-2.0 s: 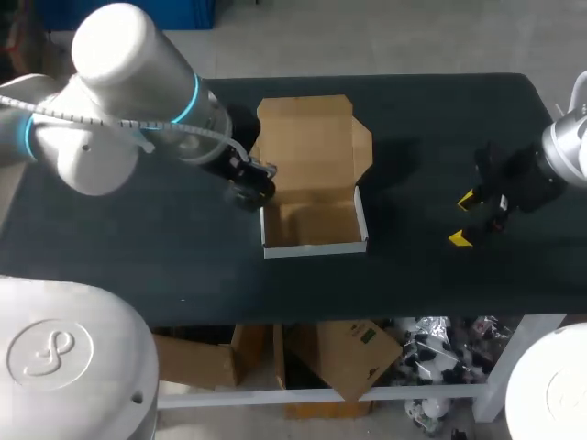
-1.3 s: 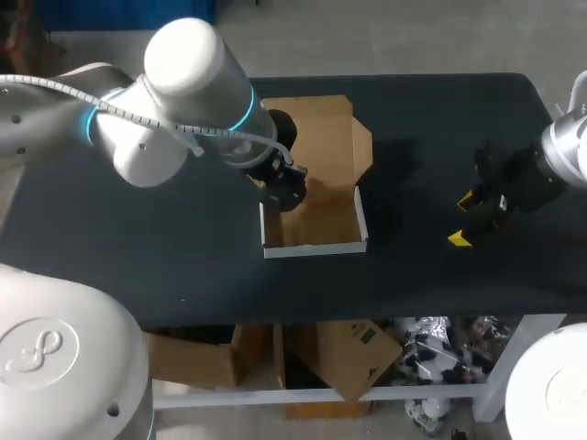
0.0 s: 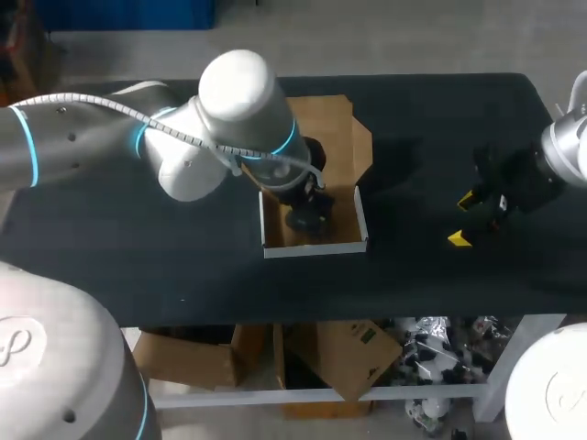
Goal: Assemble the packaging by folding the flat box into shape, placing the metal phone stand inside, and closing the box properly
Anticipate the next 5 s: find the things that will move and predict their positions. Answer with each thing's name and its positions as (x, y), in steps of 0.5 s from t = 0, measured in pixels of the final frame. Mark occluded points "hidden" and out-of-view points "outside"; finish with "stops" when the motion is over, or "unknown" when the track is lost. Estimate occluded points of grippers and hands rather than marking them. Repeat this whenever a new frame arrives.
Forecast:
white cardboard mailer box: (310, 177) (310, 177) (310, 177) (310, 177) (310, 177) (310, 177) (310, 178) (311, 180) (312, 183) (311, 189) (310, 197)
dark metal phone stand: (308, 214) (309, 224) (310, 223) (310, 223) (310, 223) (310, 223) (310, 224) (311, 226) (311, 229) (311, 234) (309, 242)
robot's left gripper: (307, 207) (307, 213) (309, 213) (313, 210) (312, 212) (313, 213) (312, 219) (310, 228) (312, 242) (309, 256) (303, 265)

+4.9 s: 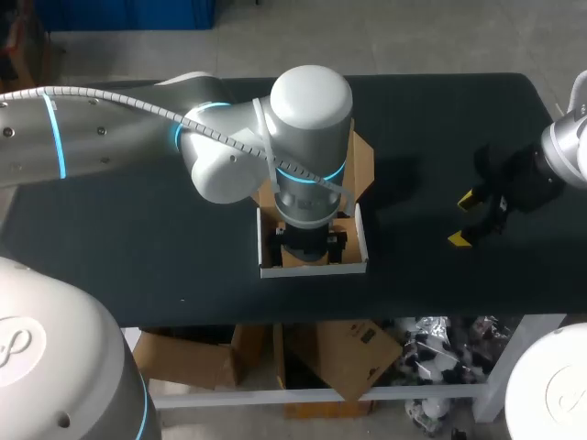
robot's left gripper: (303, 263) (304, 272) (311, 255) (290, 229) (258, 205) (238, 177) (225, 165) (222, 162) (231, 164) (242, 166) (254, 169)

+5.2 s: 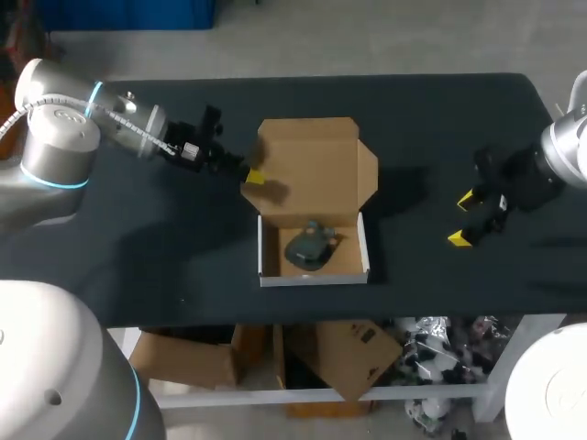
white cardboard mailer box: (310, 202) (311, 202) (311, 203) (311, 204) (311, 204) (311, 204) (311, 204) (310, 210) (310, 214) stops
robot's left gripper: (258, 172) (263, 174) (267, 175) (269, 177) (267, 177) (267, 177) (267, 176) (267, 179) (267, 185) stops
robot's right gripper: (463, 219) (463, 219) (463, 219) (463, 219) (463, 219) (463, 219) (459, 214) (452, 202) (441, 188) (431, 178) (411, 161)

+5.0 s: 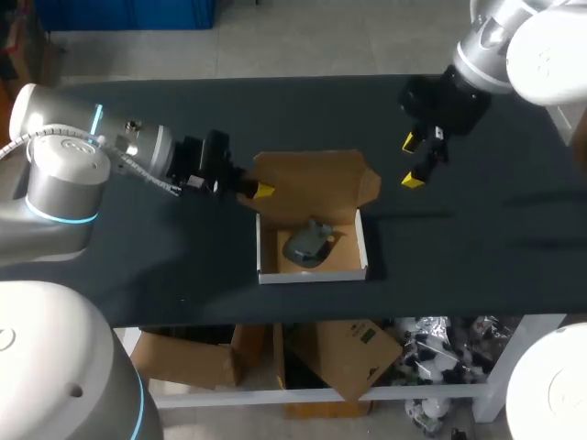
robot's right gripper: (411, 161) (393, 129) (364, 112) (341, 114) (320, 124) (314, 138) (311, 143) (312, 153) (310, 159) (311, 163) (311, 166)

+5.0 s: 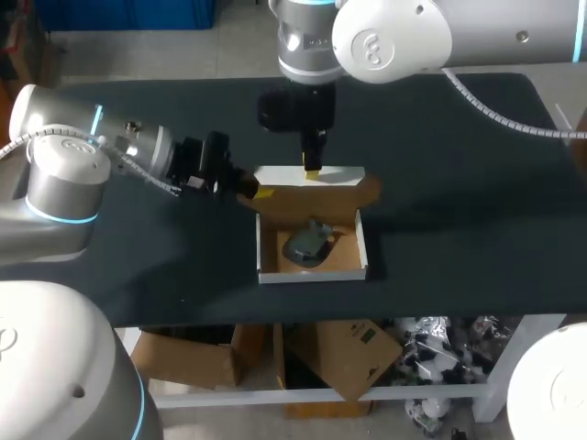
white cardboard mailer box: (310, 223) (310, 223) (310, 222) (310, 221) (310, 221) (310, 222) (310, 222) (310, 222) (311, 227) (312, 236) (314, 244)
robot's left gripper: (266, 187) (266, 187) (266, 187) (266, 188) (266, 188) (266, 187) (266, 187) (266, 187) (267, 188) (268, 202) (270, 210)
robot's right gripper: (311, 166) (310, 168) (308, 169) (307, 168) (307, 170) (310, 153) (328, 124) (331, 119) (338, 120) (351, 132) (360, 148)

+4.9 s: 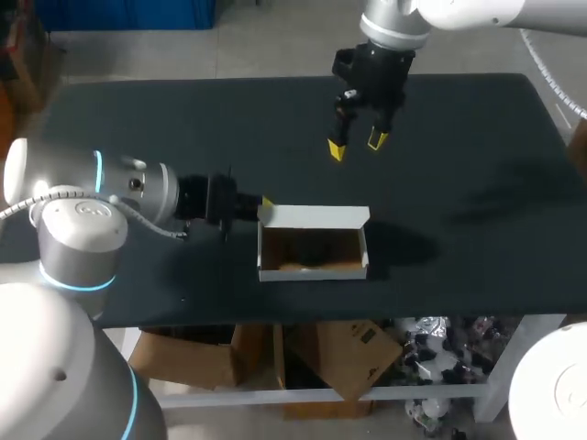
robot's left gripper: (269, 209) (270, 212) (270, 212) (269, 221) (270, 225) (269, 226) (269, 227) (269, 227) (269, 228) (267, 227) (263, 226)
robot's right gripper: (359, 146) (362, 151) (368, 158) (376, 169) (374, 178) (377, 192) (378, 201) (376, 215) (374, 223) (375, 226) (373, 228)

